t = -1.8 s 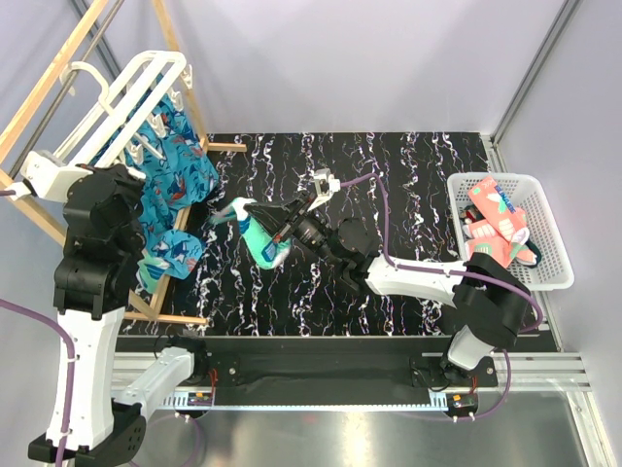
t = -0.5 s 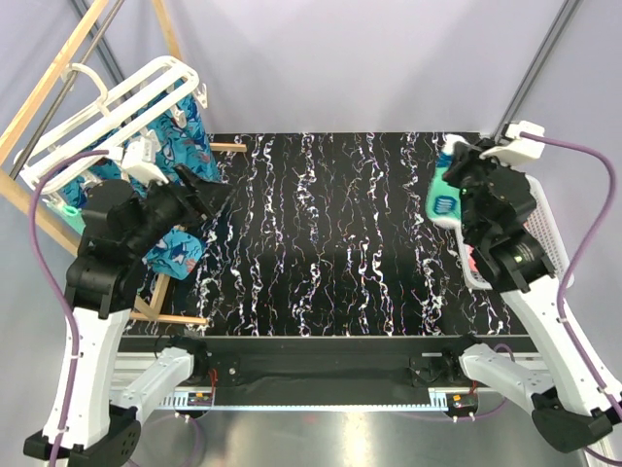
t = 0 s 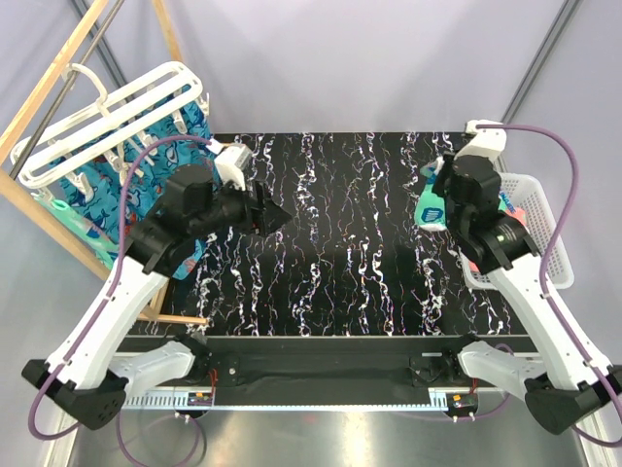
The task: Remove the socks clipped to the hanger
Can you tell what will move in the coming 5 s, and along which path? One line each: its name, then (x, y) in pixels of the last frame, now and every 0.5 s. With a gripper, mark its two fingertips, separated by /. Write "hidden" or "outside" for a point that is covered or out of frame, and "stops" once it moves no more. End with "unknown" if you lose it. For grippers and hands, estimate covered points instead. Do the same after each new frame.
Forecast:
mint green sock: (432, 198) (437, 215) (456, 206) (475, 219) (484, 233) (483, 233) (493, 236) (501, 236) stops
mint green sock: (87, 233) (98, 240) (96, 234) stops
robot's left gripper: (267, 210)/(290, 217) (260, 238)/(285, 250) (247, 228)/(273, 241) (247, 230)/(273, 242) (242, 228)/(270, 239) (238, 227)/(267, 236) (236, 226)/(265, 234) (228, 198)/(259, 206) (159, 176)/(199, 175) (128, 201)/(165, 192) (121, 200)/(159, 191)
robot's right gripper: (450, 164)/(450, 164) (450, 180)/(450, 180) (495, 177)/(495, 177) (523, 225)/(525, 227) (509, 207)/(523, 221) (480, 227)/(490, 242) (494, 241)/(502, 254) (501, 190)/(513, 206) (352, 174)/(369, 175) (221, 210)/(230, 197) (163, 240)/(168, 226)

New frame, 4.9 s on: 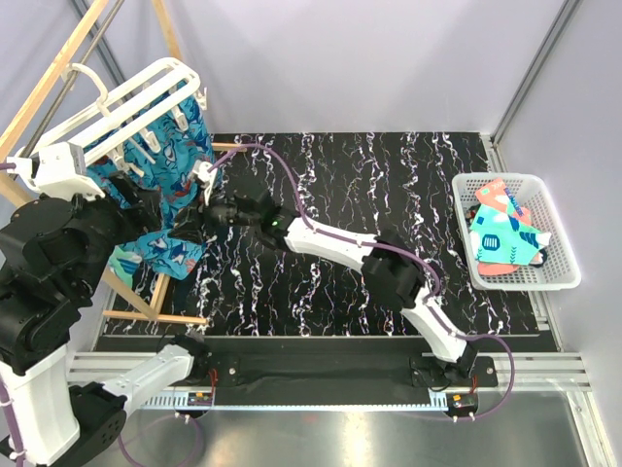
mint green sock: (93, 238) (93, 238) (106, 247) (118, 256) (139, 255) (172, 241) (179, 241) (180, 241) stops
blue patterned shorts: (145, 181) (145, 181) (148, 177) (152, 173) (155, 176) (157, 182) stops
robot's left gripper: (120, 199)/(157, 191) (122, 209)/(160, 202) (125, 210)/(162, 204) (127, 210)/(164, 205) (123, 212)/(160, 205) (116, 195)/(152, 185) (111, 192)/(146, 180) (108, 193)/(140, 179) (105, 213)/(125, 202) (95, 206)/(116, 191) (94, 206)/(115, 189)
robot's right gripper: (169, 235)/(174, 221) (138, 263)/(141, 249) (128, 273)/(132, 257) (136, 268)/(136, 268) (163, 252)/(163, 252) (195, 229)/(195, 229) (205, 231)/(205, 231) (209, 233)/(209, 233) (209, 232)/(209, 232) (210, 237)/(210, 237) (212, 237)/(212, 237)

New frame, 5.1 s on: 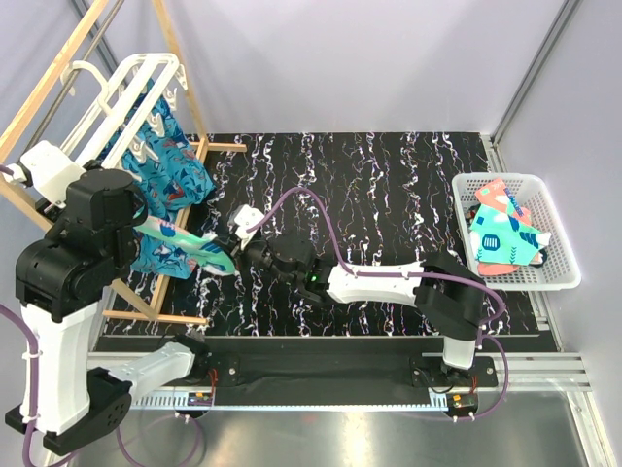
mint green sock: (185, 244) (186, 246) (187, 247) (187, 247) (195, 246) (246, 223) (341, 181) (426, 175) (464, 203) (492, 223) (499, 226)
blue patterned shorts: (158, 183) (158, 183) (158, 183) (158, 183) (158, 183) (157, 183) (154, 184) (148, 184) (141, 184) stops
robot's left gripper: (90, 208)/(113, 189) (93, 208)/(114, 191) (90, 208)/(112, 190) (99, 197)/(100, 196) (100, 195)/(101, 194) (103, 198)/(131, 178) (153, 183)/(195, 170) (232, 186)/(264, 192) (261, 199)/(289, 209) (257, 199)/(286, 211) (255, 197)/(285, 210)
robot's right gripper: (212, 236)/(212, 236) (211, 239)/(211, 239) (213, 241)/(213, 241) (212, 240)/(212, 240) (228, 224)/(228, 224) (261, 198)/(261, 198) (349, 143)/(349, 143) (475, 151)/(475, 151) (538, 203)/(538, 203) (506, 208)/(506, 208) (489, 192)/(517, 204)

